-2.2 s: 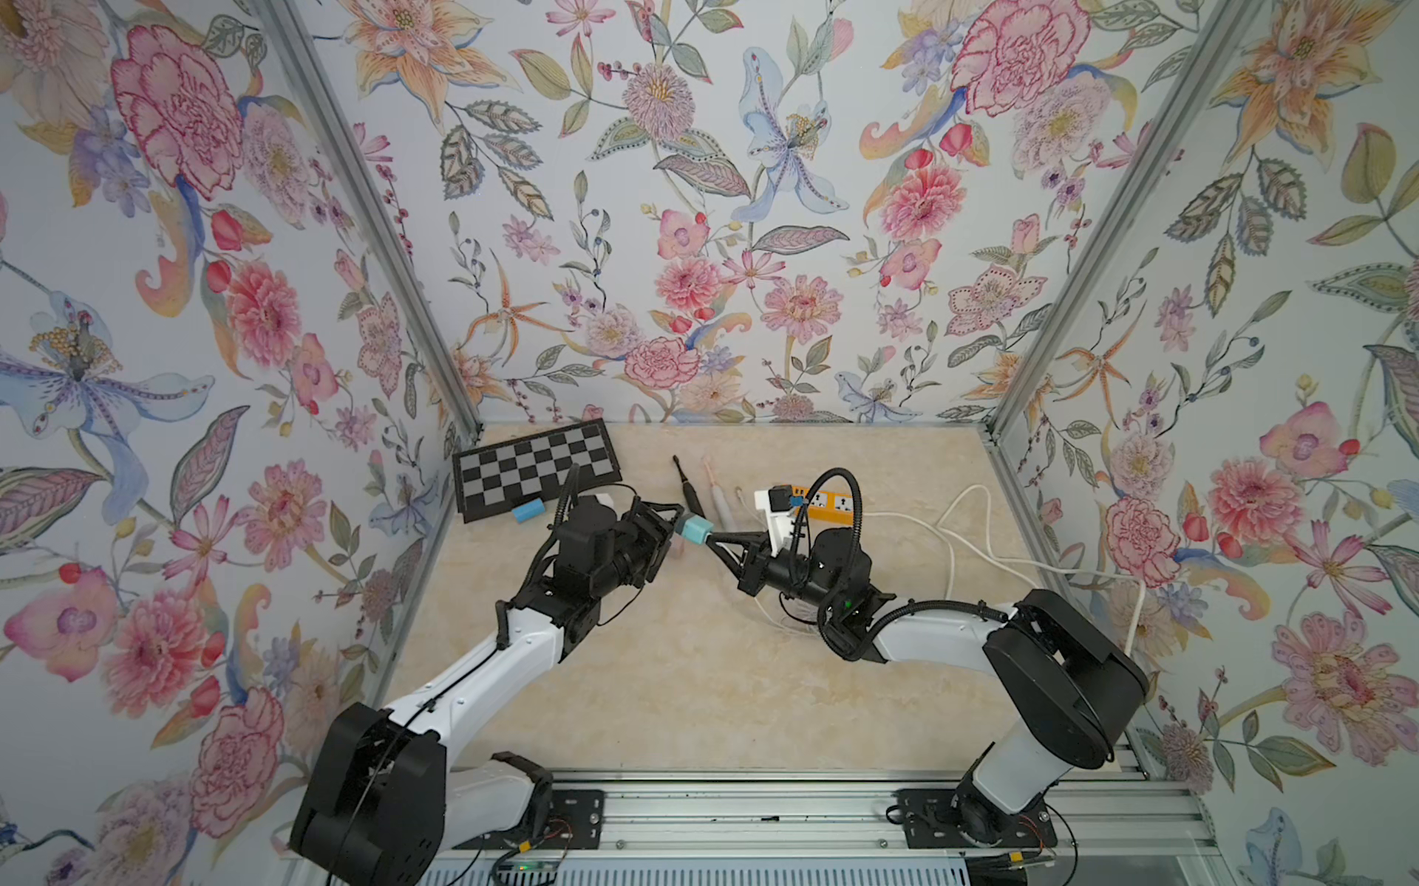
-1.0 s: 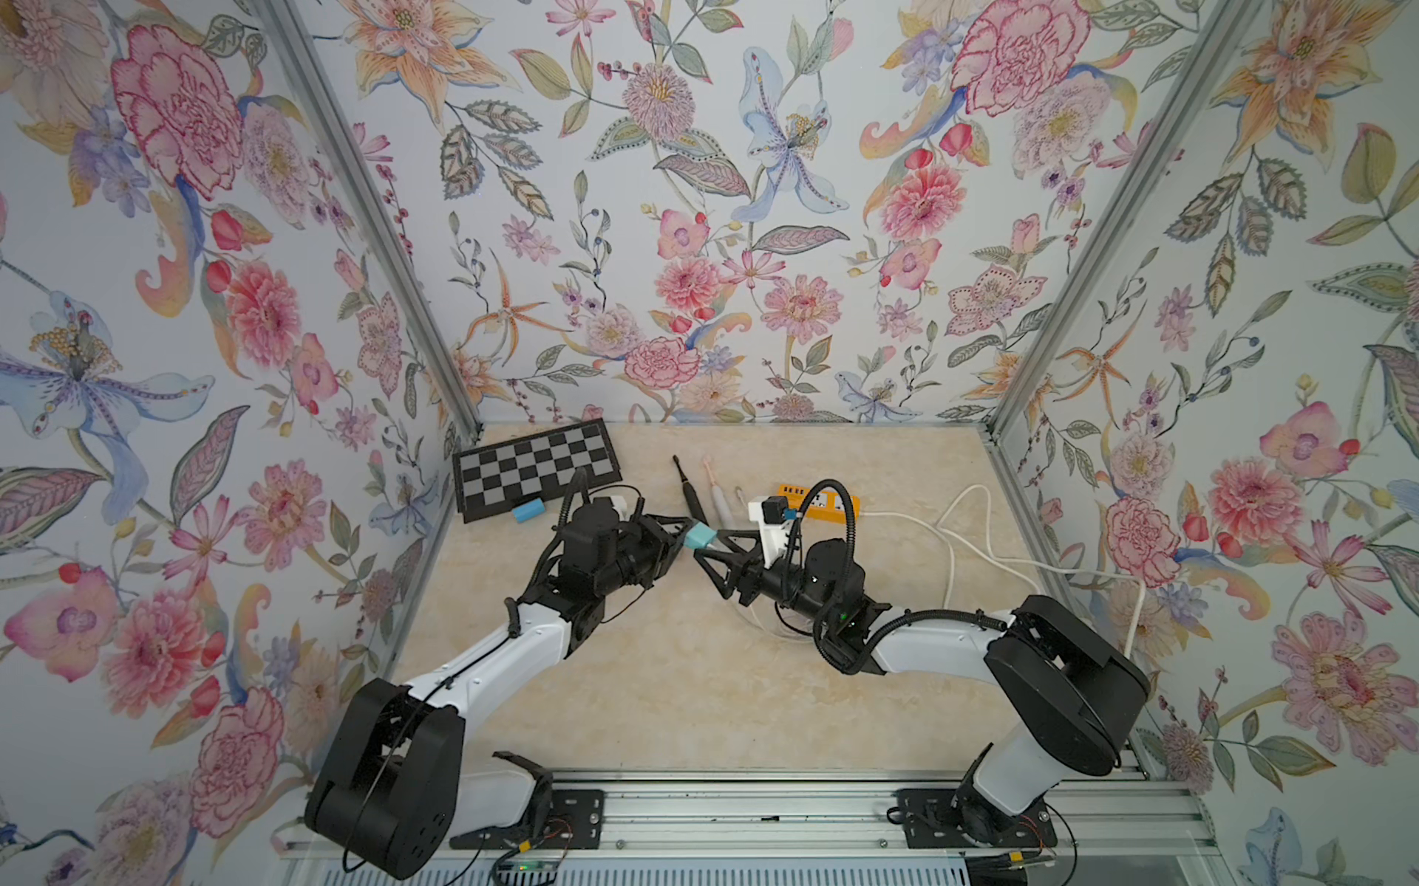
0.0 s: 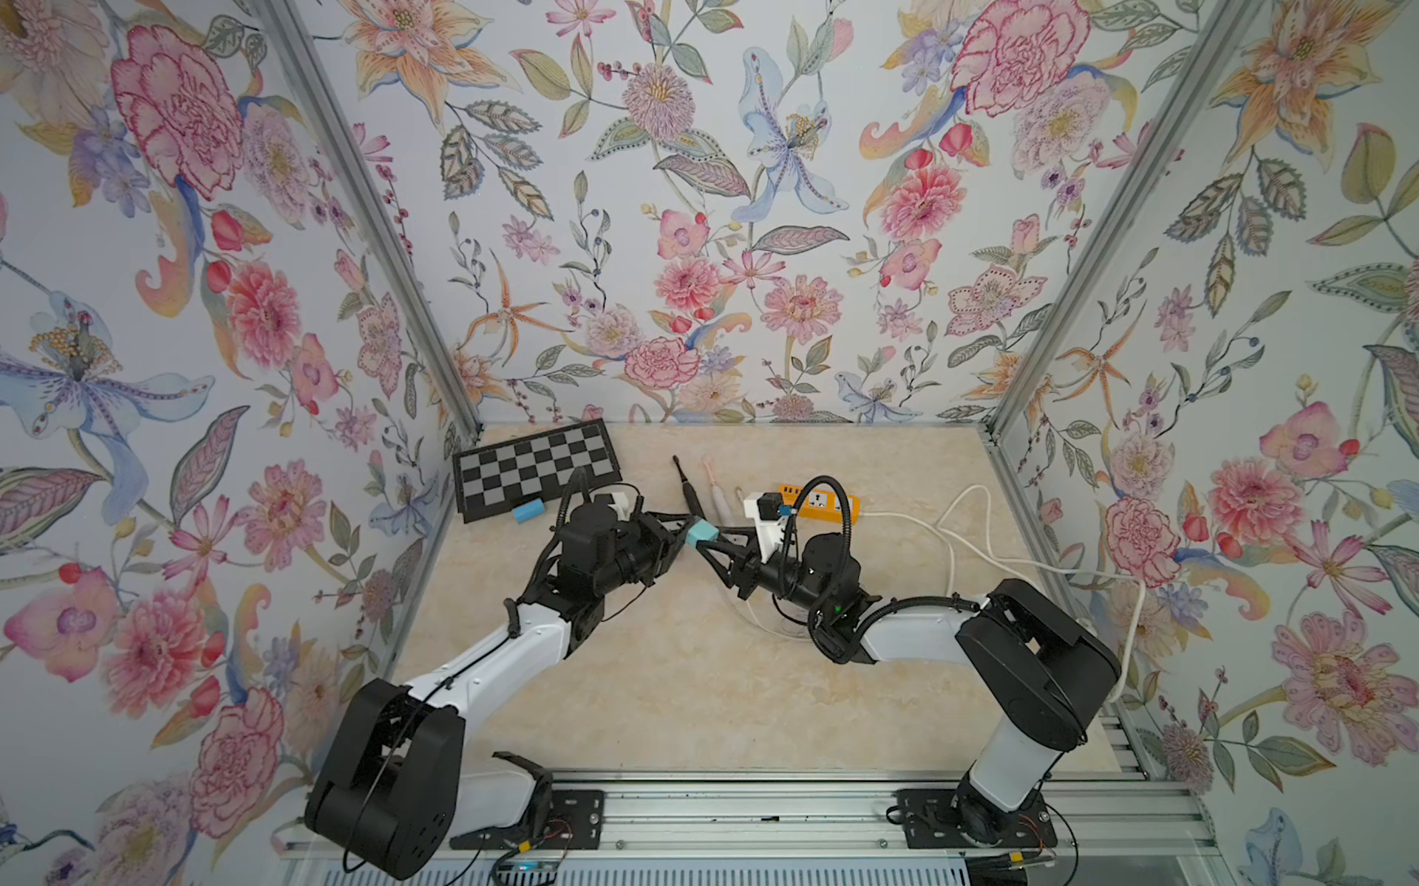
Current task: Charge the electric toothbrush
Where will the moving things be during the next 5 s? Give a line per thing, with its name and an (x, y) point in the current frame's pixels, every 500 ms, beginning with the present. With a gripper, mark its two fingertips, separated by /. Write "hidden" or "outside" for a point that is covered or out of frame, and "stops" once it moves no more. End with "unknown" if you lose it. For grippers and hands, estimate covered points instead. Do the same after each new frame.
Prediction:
teal charger plug: (701, 532) (725, 505) (832, 484) (851, 499) (851, 501) (848, 501) (845, 499) (845, 498) (845, 498) (845, 498) hidden
white charging cable: (812, 609) (823, 600) (854, 595) stops
robot's left gripper: (692, 532)/(694, 519) (630, 496)/(659, 465) (609, 498)/(657, 508) (618, 524)/(670, 547) (617, 522)/(669, 548) (615, 522)/(668, 547) (615, 523)/(668, 548) (616, 525)/(668, 549) (615, 530)/(666, 546) (645, 528)/(683, 525) (642, 530)/(681, 527)
robot's right gripper: (698, 544)/(710, 532) (722, 501)/(739, 496) (831, 486)/(851, 489) (841, 490)/(862, 493) (841, 498)/(861, 500) (838, 498)/(858, 501) (837, 495)/(857, 498) (834, 496)/(854, 497) (826, 481)/(859, 481) (769, 458)/(800, 453) (750, 506)/(765, 505)

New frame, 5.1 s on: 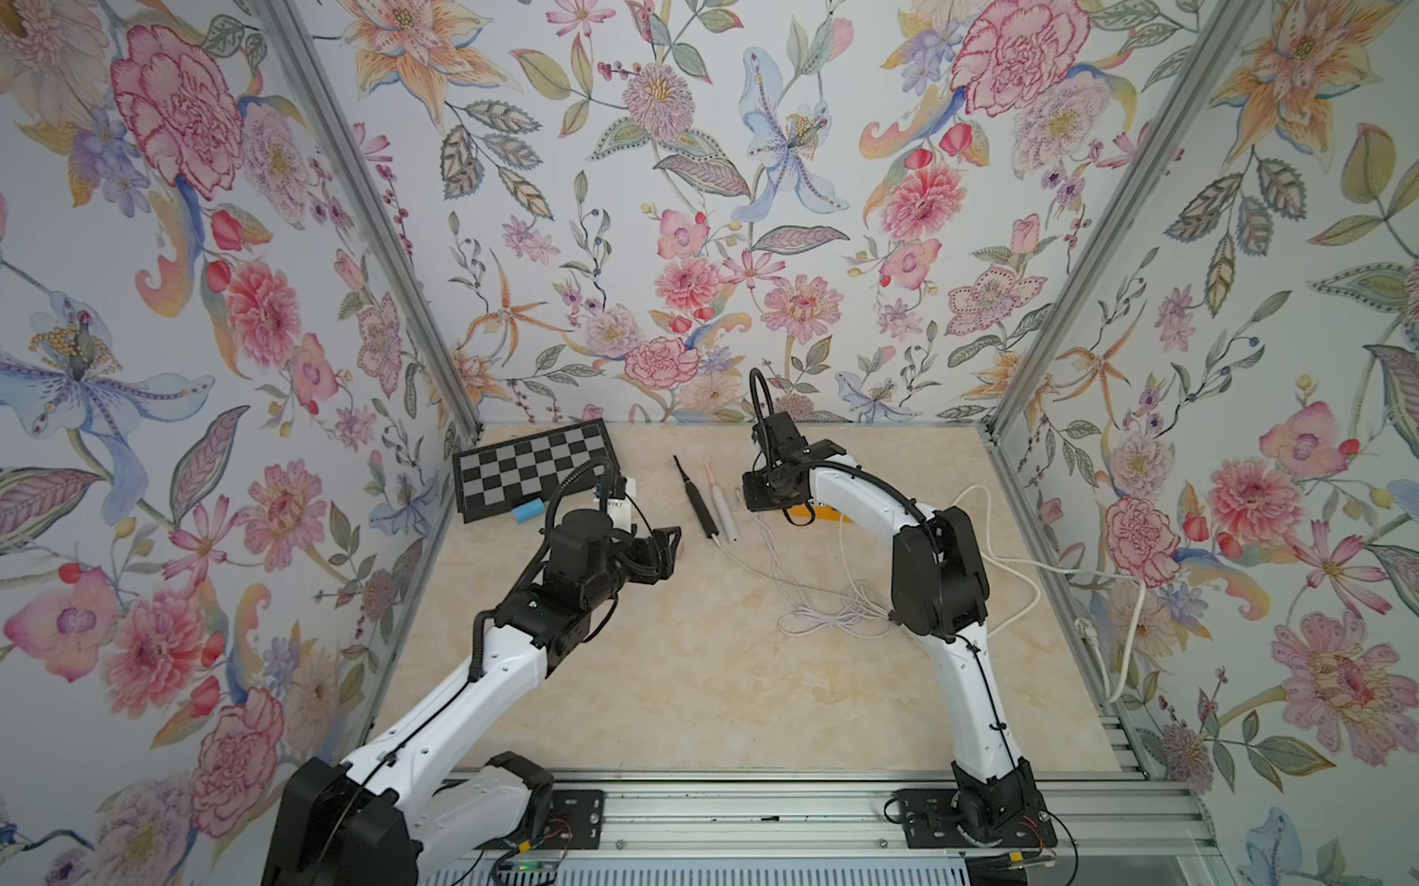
robot's left gripper: (642, 531)/(681, 528) (644, 532)/(683, 528) (654, 521)/(689, 504) (677, 517)/(700, 495) (695, 533)/(703, 523) (706, 514)/(707, 512) (706, 493)/(706, 491) (716, 492)/(715, 490) (714, 487)/(714, 485) (654, 465)/(681, 452) (665, 485)/(694, 525)
robot's right gripper: (746, 501)/(760, 500) (739, 508)/(745, 507) (746, 513)/(747, 513) (715, 554)/(717, 553) (708, 551)/(709, 551) (702, 548)/(727, 539) (722, 516)/(735, 518) (709, 512)/(712, 513) (706, 508)/(707, 508) (744, 509)/(745, 509) (758, 537)/(760, 536)

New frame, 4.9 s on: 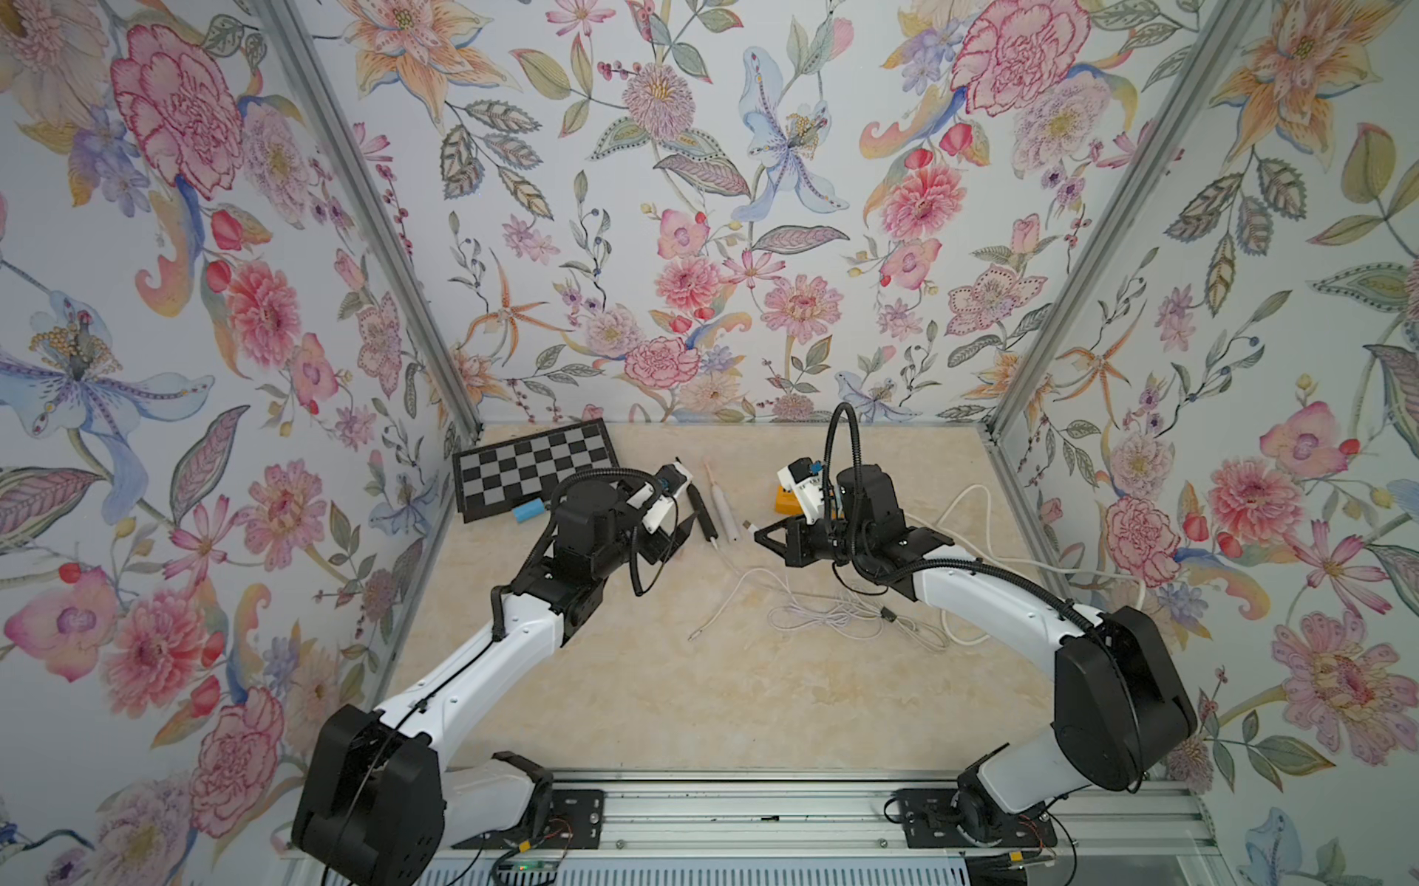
pink charger plug: hidden (670, 543) (670, 544) (671, 547) (693, 540) (715, 532) (732, 527) (732, 525) (732, 517) (732, 508) (736, 504)
robot's left gripper: (663, 482)/(699, 510) (656, 508)/(658, 551) (668, 517)/(663, 544) (668, 533)/(663, 555) (683, 538)/(679, 550) (715, 497)/(710, 511) (722, 498)/(717, 512) (725, 493)/(720, 508) (726, 493)/(720, 507) stops

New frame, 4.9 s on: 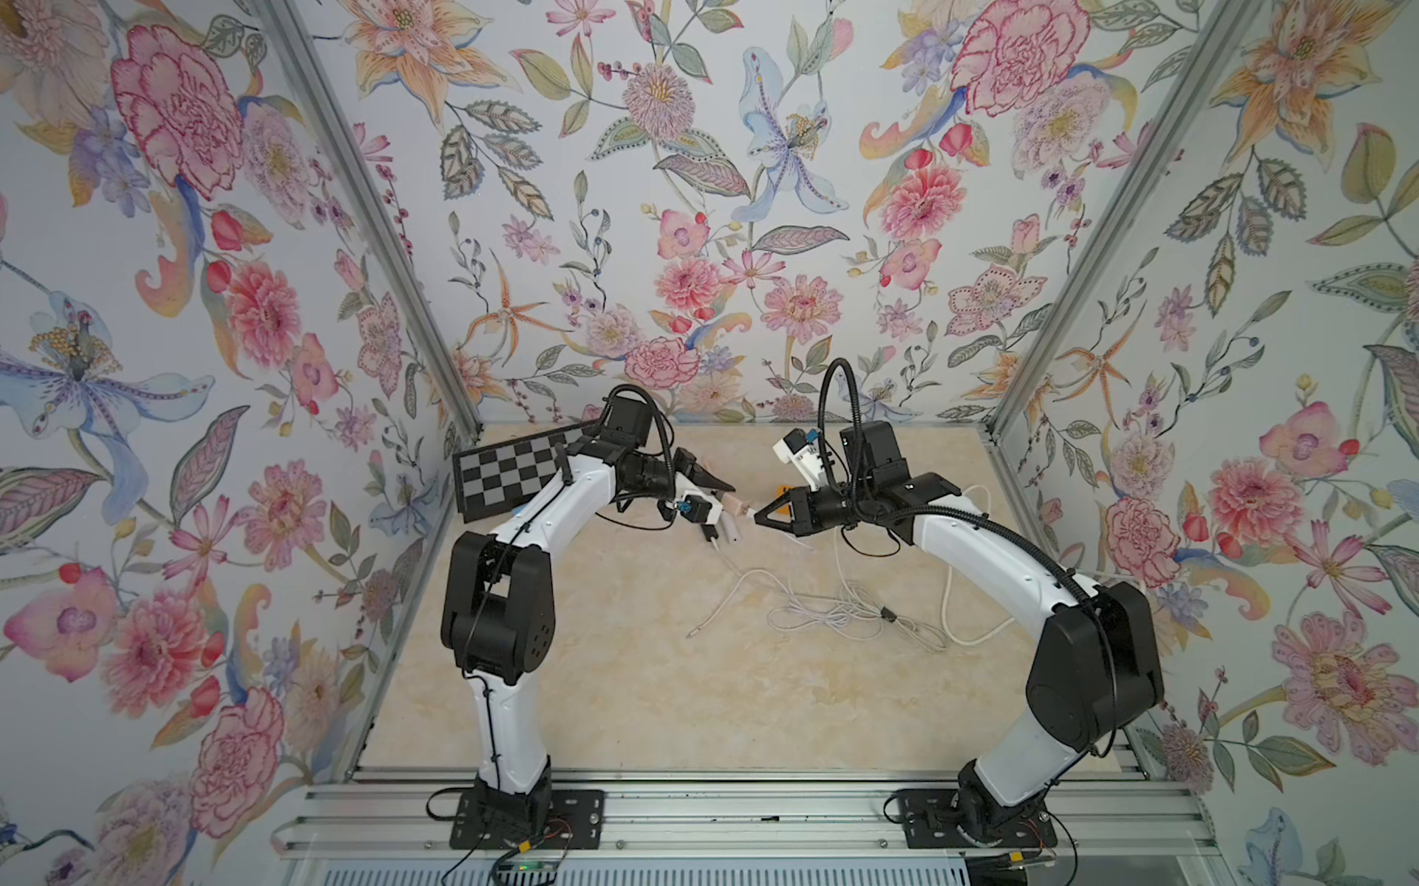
pink charger plug: (736, 505) (736, 503) (734, 496) (743, 507) (750, 505) (760, 505) (769, 523) hidden hidden hidden hidden
robot's left gripper: (735, 491)/(730, 505) (737, 489)/(733, 504) (736, 482)/(732, 497) (747, 492)/(741, 506) (756, 489)/(750, 503) (767, 495)/(760, 508) (781, 514)/(775, 528) (701, 504)/(701, 519) (625, 527)/(630, 540) (625, 524)/(636, 565) (609, 495)/(646, 527)
robot's right gripper: (757, 518)/(758, 517) (754, 519)/(755, 519) (752, 513)/(753, 513) (758, 526)/(760, 526) (764, 522)/(766, 522) (766, 523)/(767, 522) (757, 519)/(758, 518) (800, 474)/(802, 473) (794, 493)/(796, 492) (786, 502)/(788, 501) (782, 504)/(784, 503)

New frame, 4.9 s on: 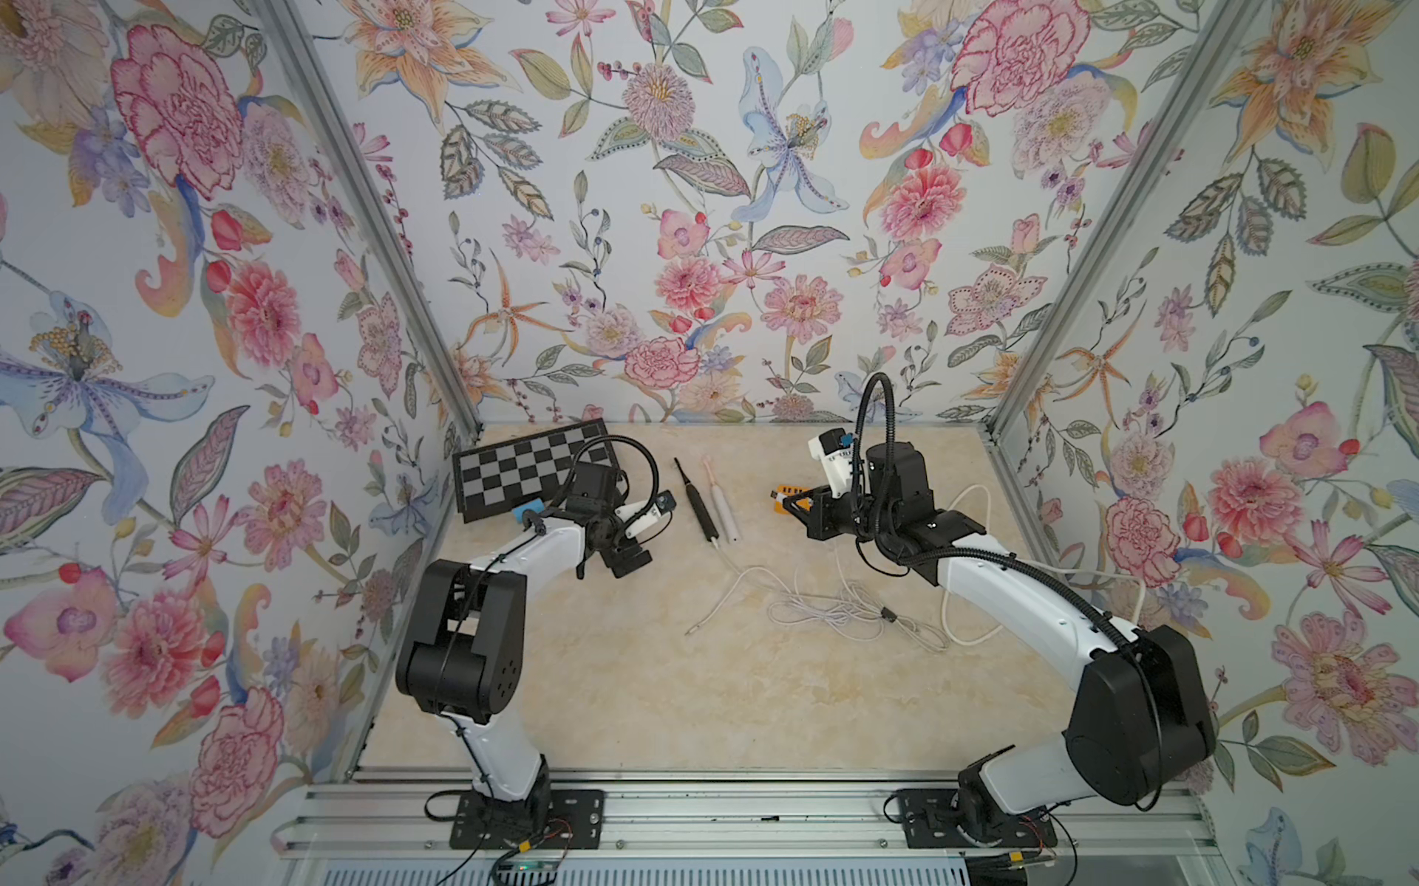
pink charger plug: hidden (630, 545) (630, 545) (627, 546) (625, 547) hidden hidden hidden (701, 569) (711, 492) (733, 451)
robot's left gripper: (621, 511)/(649, 551) (580, 473)/(624, 470) (621, 462)/(645, 474) (617, 497)/(639, 515) (619, 527)/(639, 544) (625, 538)/(635, 548) (639, 524)/(649, 543) (703, 582)/(713, 603) (691, 598)/(702, 618) (687, 453)/(695, 470) (730, 449)/(734, 465)
robot's right gripper: (784, 503)/(786, 503) (777, 507)/(779, 506) (776, 514)/(778, 514) (774, 519)/(776, 519) (773, 521)/(775, 520) (772, 525)/(773, 524) (769, 525)/(771, 525) (808, 521)/(810, 521) (824, 526)/(825, 526) (787, 503)/(787, 504) (792, 467)/(792, 468)

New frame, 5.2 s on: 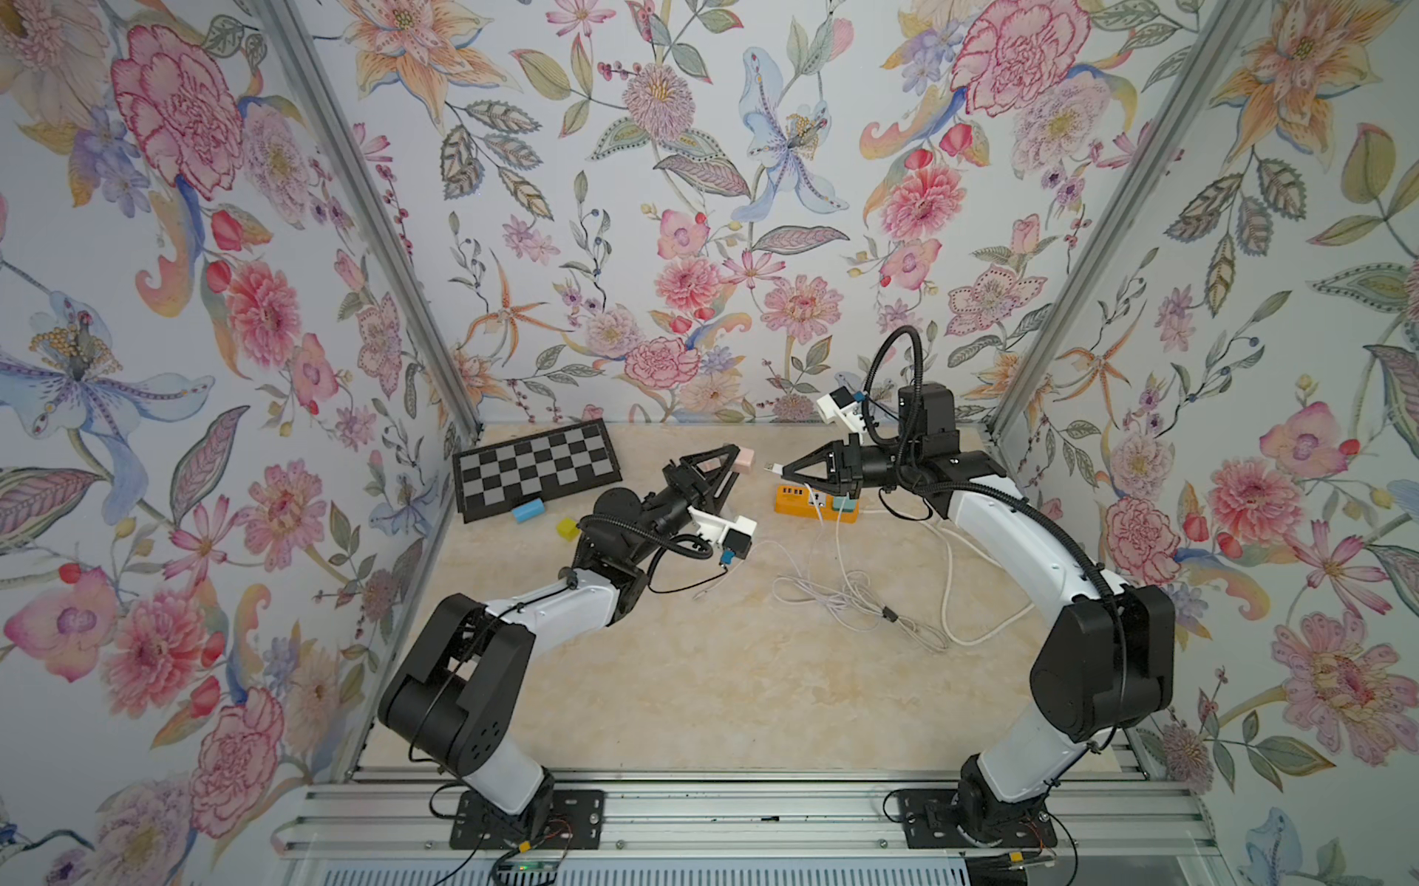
pink charger plug: (743, 459) (744, 459) (748, 457) (754, 454) (767, 456) (778, 496) hidden hidden hidden hidden hidden
pale pink USB cable: (805, 571) (803, 570) (803, 568) (803, 567) (803, 567) (803, 576) (778, 578) stops
robot's left gripper: (735, 450)/(740, 466) (737, 453)/(742, 469) (738, 453)/(744, 469) (748, 448)/(753, 464) (763, 450)/(766, 467) (770, 481)/(774, 500) (658, 504)/(669, 523) (645, 501)/(672, 531) (669, 560)/(694, 574) (676, 587)/(688, 594) (683, 598)/(689, 602)
robot's right gripper: (783, 472)/(784, 473) (775, 471)/(775, 472) (773, 469)/(773, 470) (775, 464)/(775, 465) (782, 461)/(783, 462) (793, 465)/(799, 478) (821, 477)/(833, 489) (823, 491)/(835, 502) (806, 500)/(820, 510) (796, 507)/(810, 518) (794, 509)/(808, 519)

